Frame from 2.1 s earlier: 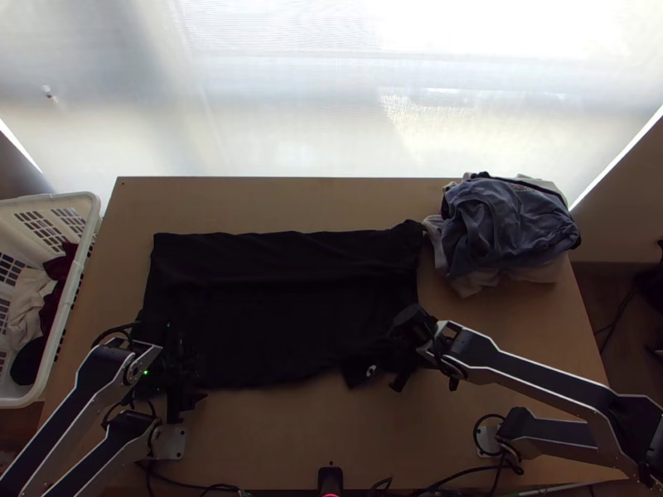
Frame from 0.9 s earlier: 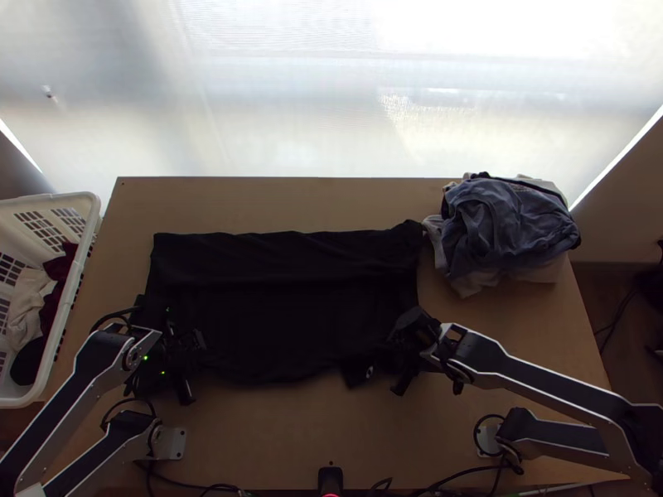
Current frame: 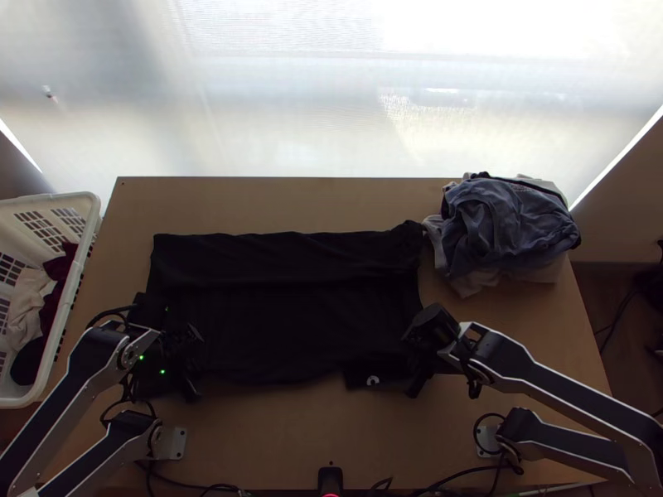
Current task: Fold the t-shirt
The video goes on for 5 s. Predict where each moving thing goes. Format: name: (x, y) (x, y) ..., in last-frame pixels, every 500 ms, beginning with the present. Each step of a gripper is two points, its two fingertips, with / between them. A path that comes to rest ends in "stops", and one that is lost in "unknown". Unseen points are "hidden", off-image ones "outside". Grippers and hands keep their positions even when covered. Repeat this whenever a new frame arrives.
black t-shirt: (280, 310) (282, 308) (282, 301) (282, 292) (282, 285) (282, 280) stops
robot's left gripper: (207, 375)/(207, 375) (205, 366)/(205, 366) (211, 345)/(211, 345) (201, 326)/(201, 326) (198, 299)/(198, 299) (204, 277)/(204, 277) (210, 270)/(211, 270) (203, 255)/(217, 275) (188, 227)/(205, 251) (182, 268)/(196, 301) (186, 307)/(194, 344)
robot's right gripper: (404, 360)/(404, 360) (408, 353)/(408, 353) (406, 336)/(406, 336) (406, 316)/(406, 316) (407, 292)/(408, 292) (403, 278)/(403, 278) (399, 268)/(400, 268) (395, 271)/(405, 266) (392, 270)/(421, 255) (395, 256)/(427, 240) (374, 277)/(403, 255)

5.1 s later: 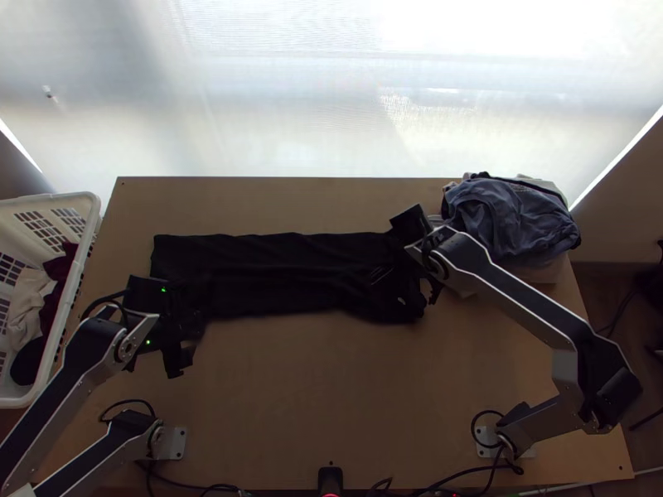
robot's left gripper: (188, 311)/(195, 348) (193, 316)/(200, 351) (193, 325)/(197, 341) (185, 326)/(185, 326) (159, 303)/(159, 303) (136, 272)/(151, 294) (140, 258)/(160, 289) (178, 299)/(189, 334) (186, 304)/(195, 338) (178, 292)/(189, 324) (177, 291)/(188, 323)
robot's right gripper: (371, 279)/(400, 257) (367, 288)/(395, 265) (367, 289)/(395, 265) (368, 288)/(397, 264) (368, 289)/(397, 265) (367, 290)/(395, 266) (367, 292)/(395, 268) (367, 293)/(395, 269) (367, 291)/(395, 268) (367, 291)/(395, 267) (363, 295)/(390, 271)

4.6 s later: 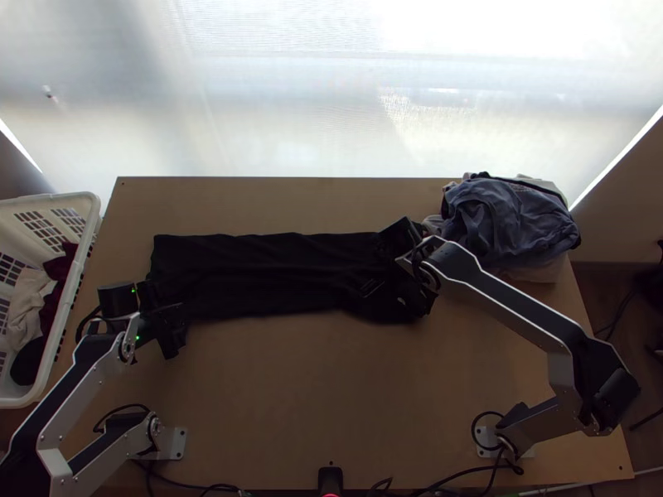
black t-shirt: (282, 275) (282, 275) (282, 275) (282, 275) (284, 274) (287, 274) (299, 274) (324, 274) (346, 273) (359, 274) (371, 275)
robot's left gripper: (178, 292)/(189, 325) (177, 290)/(188, 322) (175, 290)/(185, 318) (181, 300)/(186, 313) (184, 301)/(184, 301) (190, 288)/(190, 288) (227, 281)/(227, 281) (266, 259)/(266, 259) (325, 259)/(325, 259) (384, 278)/(384, 278) (426, 289)/(424, 291)
robot's right gripper: (366, 291)/(394, 267) (362, 292)/(386, 270) (355, 266)/(356, 266) (345, 274)/(345, 274) (342, 272)/(342, 272) (341, 271)/(341, 271) (342, 262)/(342, 262) (358, 251)/(358, 251) (421, 241)/(421, 241) (465, 258)/(465, 258) (489, 267)/(489, 267)

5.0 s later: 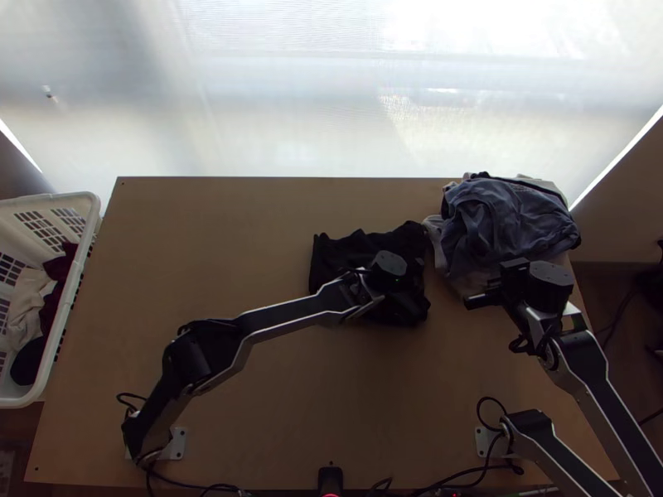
robot's left gripper: (426, 289)/(424, 291) (455, 259)/(441, 289) (424, 277)/(409, 307) (396, 290)/(383, 322) (354, 253)/(356, 272) (336, 259)/(336, 259) (332, 288)/(332, 288) (324, 289)/(324, 289) (312, 292)/(312, 292) (308, 292)/(308, 292) (306, 291)/(306, 291)
robot's right gripper: (489, 267)/(489, 267) (494, 267)/(494, 267) (494, 265)/(494, 265) (494, 268)/(494, 268) (468, 264)/(468, 264) (416, 250)/(416, 250) (383, 247)/(383, 247) (364, 260)/(364, 260) (357, 273)/(357, 273) (400, 259)/(400, 259) (402, 254)/(402, 254)

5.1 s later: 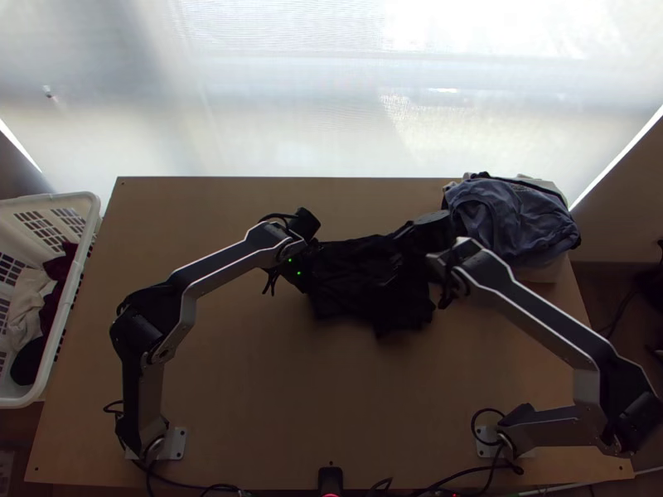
black t-shirt: (371, 280) (371, 280) (371, 277) (373, 276) (377, 276) (379, 276) (379, 276) (379, 276) (379, 276) (379, 276) (372, 252)
robot's left gripper: (306, 291)/(306, 291) (303, 288)/(303, 288) (302, 285)/(302, 285) (302, 284)/(302, 284) (305, 283)/(305, 283) (303, 262)/(317, 277) (256, 221)/(284, 240) (206, 206)/(239, 220) (180, 203)/(214, 215) (155, 201)/(190, 213) (131, 203)/(168, 213)
robot's right gripper: (387, 261)/(387, 261) (346, 292)/(346, 292) (353, 294)/(353, 294) (404, 276)/(404, 276) (454, 261)/(454, 261) (427, 276)/(443, 260) (376, 316)/(395, 282) (346, 326)/(356, 293) (334, 326)/(340, 296) (340, 307)/(343, 279) (349, 273)/(350, 263)

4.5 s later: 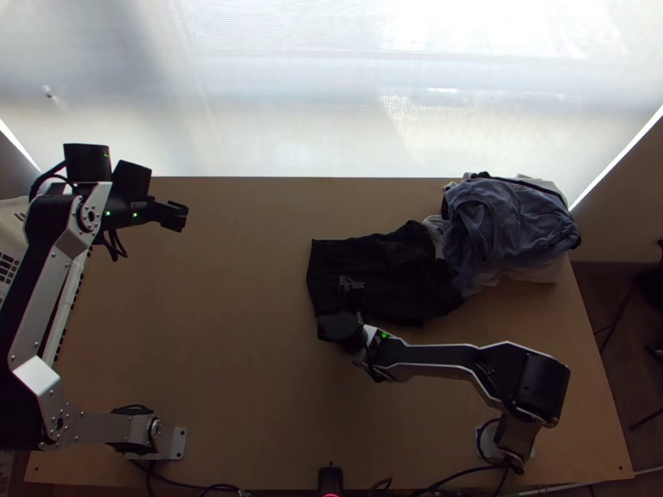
black t-shirt: (379, 276) (372, 252) (365, 227) (357, 203) (389, 179) (423, 167) (447, 158) (459, 143) (466, 142) (482, 167) (506, 199)
robot's left gripper: (155, 201)/(190, 213) (131, 203)/(168, 213) (108, 205)/(146, 213) (100, 211)/(139, 219) (98, 216)/(138, 221) (103, 214)/(143, 219) (106, 213)/(146, 218) (102, 211)/(142, 217) (100, 213)/(141, 219) (101, 217)/(142, 223) (114, 216)/(155, 223)
robot's right gripper: (340, 307)/(343, 279) (349, 273)/(350, 263) (334, 213)/(335, 211) (362, 150)/(363, 149) (399, 127)/(401, 126) (437, 106)/(439, 105) (475, 100)/(477, 99) (487, 72)/(490, 71) (489, 67)/(491, 66) (524, 110)/(526, 109) (575, 172)/(577, 171)

